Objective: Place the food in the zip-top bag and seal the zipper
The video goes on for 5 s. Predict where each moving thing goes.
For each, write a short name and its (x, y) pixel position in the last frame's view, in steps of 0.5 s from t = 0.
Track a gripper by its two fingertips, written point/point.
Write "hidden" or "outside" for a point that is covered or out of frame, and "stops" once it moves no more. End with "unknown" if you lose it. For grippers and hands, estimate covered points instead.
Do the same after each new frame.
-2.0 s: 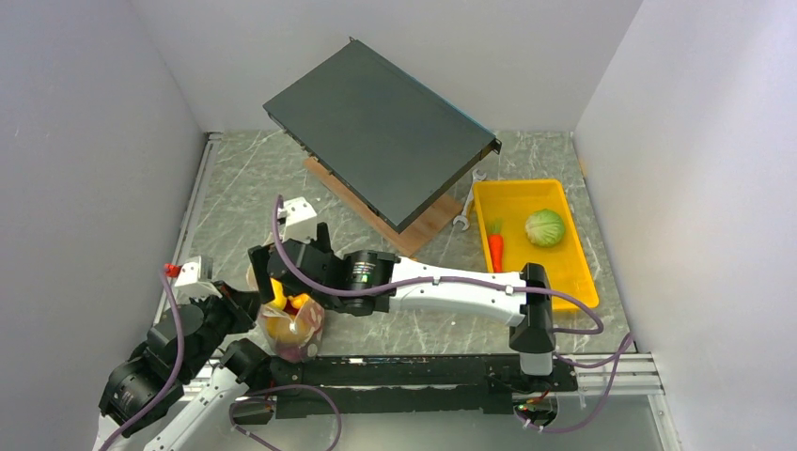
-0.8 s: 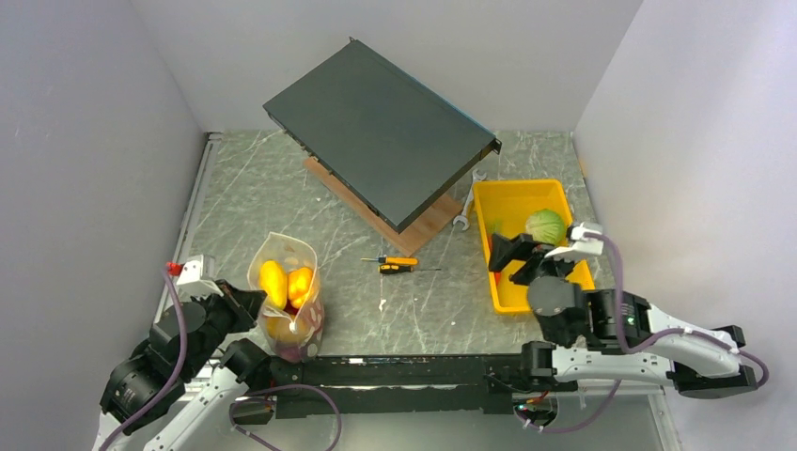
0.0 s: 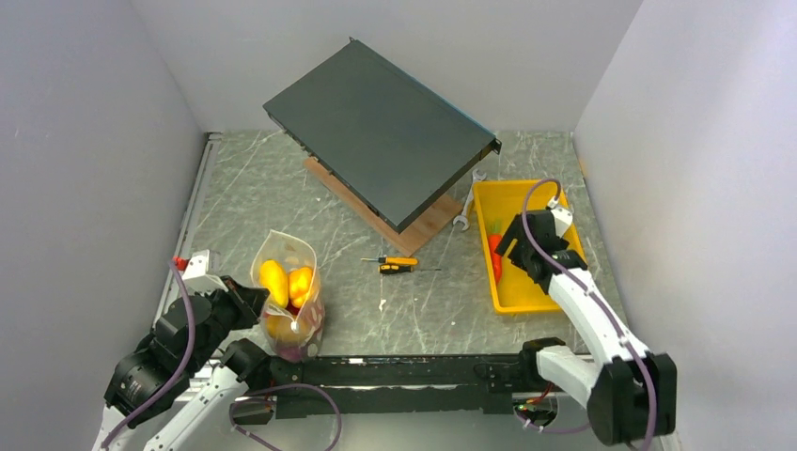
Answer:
orange toy carrot with green top: (496, 249) (496, 252) (510, 242) (551, 187) (445, 192) (288, 267) (295, 238) (285, 242) (288, 268) (296, 291) (301, 284)
robot's right gripper: (505, 247)/(533, 263) (492, 249)/(509, 258) (507, 245)/(515, 249) (534, 196)/(541, 199) (432, 207)/(434, 203) (285, 294)/(291, 286) (295, 252)/(305, 248) (285, 263)/(296, 262) (284, 288)/(295, 286) (271, 297)/(301, 288) (290, 339)/(313, 313)

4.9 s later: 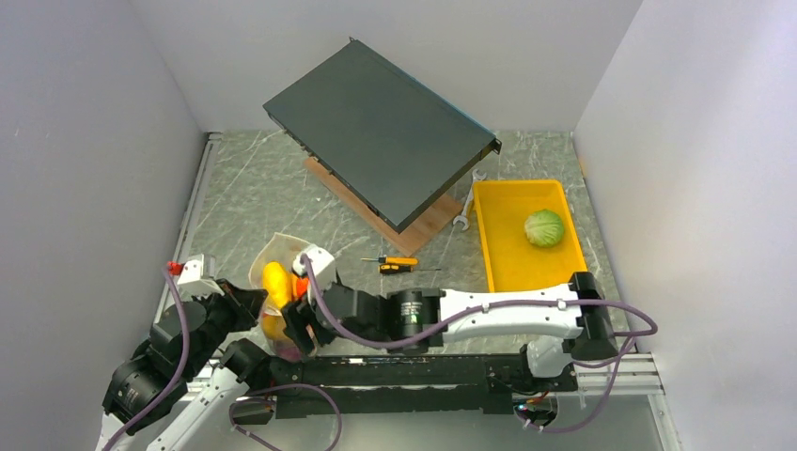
clear polka-dot zip-top bag of toy food: (286, 298) (286, 298) (286, 298) (295, 292) (312, 296) (313, 299) (312, 300) (310, 306) (311, 311) (312, 310) (317, 318)
orange toy carrot with green top: (300, 284) (305, 285) (301, 285) (306, 272) (315, 274) (319, 280) (319, 282) (314, 286) (310, 289) (311, 289) (312, 299)
robot's left gripper: (264, 290)/(264, 290) (264, 290)/(264, 290) (260, 291)/(260, 291) (235, 291)/(256, 294) (311, 276)/(327, 289) (331, 269)/(341, 313) (339, 289)/(342, 302) (331, 293)/(331, 293) (330, 295)/(330, 295) (330, 288)/(338, 306) (345, 282)/(350, 303)
robot's right gripper: (285, 330)/(310, 305) (287, 343)/(314, 320) (286, 315)/(288, 314) (310, 297)/(311, 295) (334, 294)/(335, 292) (343, 302)/(343, 300) (343, 301)/(343, 299) (343, 304)/(348, 286) (340, 303)/(341, 296) (336, 300)/(336, 300) (337, 303)/(337, 303)

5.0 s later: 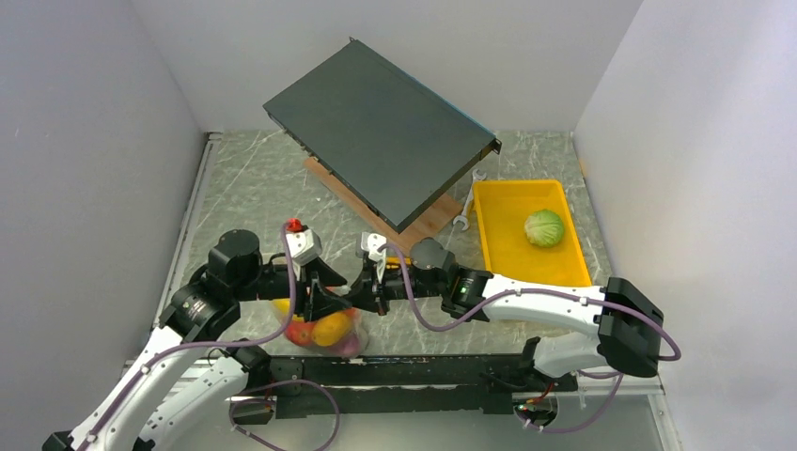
clear polka-dot zip-top bag of toy food: (318, 319) (319, 321) (320, 323) (320, 323) (322, 321) (348, 317) (374, 310) (392, 308) (384, 306) (356, 307) (304, 269)
orange toy carrot with green top: (313, 300) (314, 302) (315, 303) (315, 303) (319, 302) (345, 297) (376, 290) (397, 286) (387, 283) (352, 282) (297, 254)
robot's left gripper: (346, 282)/(351, 304) (349, 290)/(351, 301) (349, 291)/(350, 298) (349, 291)/(351, 301) (348, 294)/(349, 295) (349, 291)/(349, 292) (339, 289)/(339, 290) (329, 289)/(330, 290) (314, 275)/(325, 290) (240, 263)/(269, 272) (188, 295)/(206, 298)
robot's right gripper: (337, 303)/(337, 303) (337, 306)/(337, 306) (338, 307)/(338, 307) (339, 307)/(339, 307) (340, 303)/(340, 303) (368, 291)/(368, 291) (419, 269)/(419, 269) (449, 268)/(449, 268) (438, 270)/(438, 270) (350, 281)/(350, 281) (295, 211)/(295, 211)

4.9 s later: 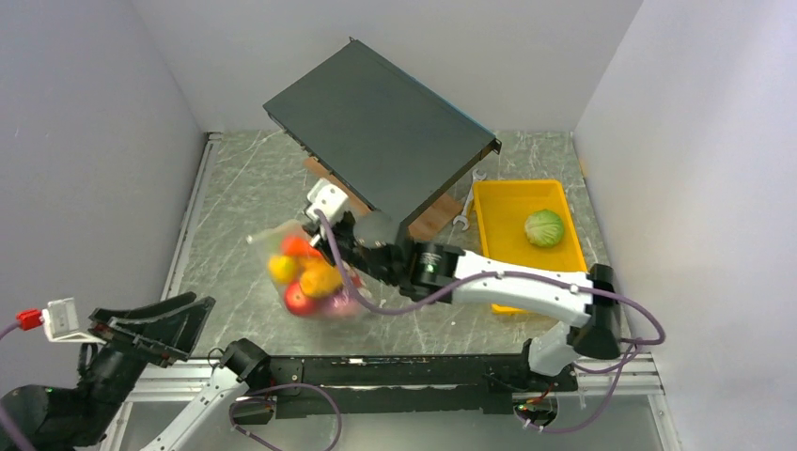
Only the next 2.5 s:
clear polka-dot zip-top bag of toy food: (310, 270) (279, 262) (253, 262) (247, 271) stops
orange toy carrot with green top: (306, 250) (253, 273) (237, 284) (235, 295) stops
robot's left gripper: (192, 292)/(211, 296) (164, 307)/(177, 312) (170, 308)/(185, 311) (174, 305)/(189, 308) (174, 278)/(197, 283) (135, 238)/(163, 248)
robot's right gripper: (303, 228)/(303, 228) (246, 260)/(246, 260) (244, 323)/(249, 306) (290, 293)/(306, 261) (448, 241)/(487, 214) (516, 192)/(556, 180)

